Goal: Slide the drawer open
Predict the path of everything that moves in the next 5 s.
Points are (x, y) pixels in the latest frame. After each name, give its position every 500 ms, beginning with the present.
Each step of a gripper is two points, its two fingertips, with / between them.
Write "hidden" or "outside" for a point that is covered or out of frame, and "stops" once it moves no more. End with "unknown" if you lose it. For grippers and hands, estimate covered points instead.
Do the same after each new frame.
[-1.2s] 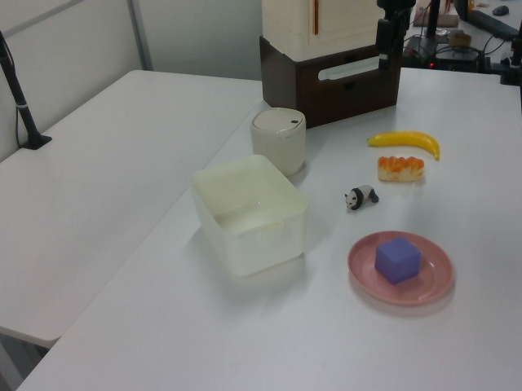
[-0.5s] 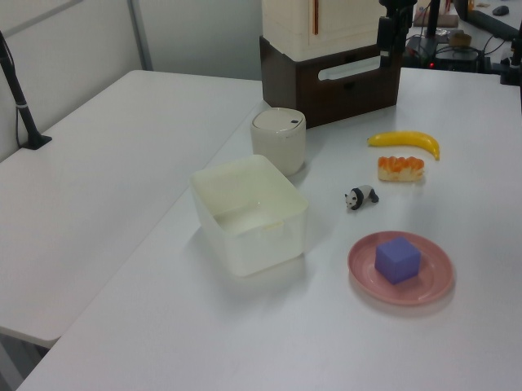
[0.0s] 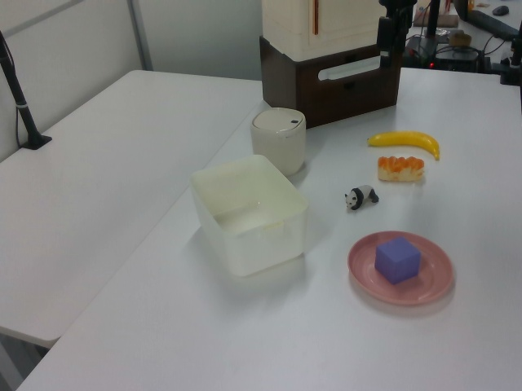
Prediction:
gripper: (399, 51)/(386, 65) (399, 51)/(386, 65) (399, 51)/(386, 65) (395, 51)/(391, 65) (385, 48)/(390, 66) (369, 48)/(376, 67) (366, 51)/(374, 71) (361, 56)/(369, 77) (357, 62)/(366, 83) (357, 68)/(360, 76) (358, 71)/(361, 76)

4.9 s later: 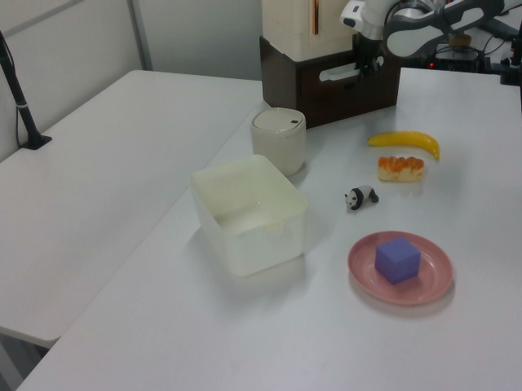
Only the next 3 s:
dark brown drawer with white handle: (351, 68) (351, 70) (354, 72) (357, 77) stops
gripper: (358, 71)/(361, 77) (358, 72)/(360, 75) (363, 76)/(365, 79) (369, 81)/(371, 85) (360, 80)/(369, 96) (357, 84)/(366, 107) (363, 89)/(366, 106)

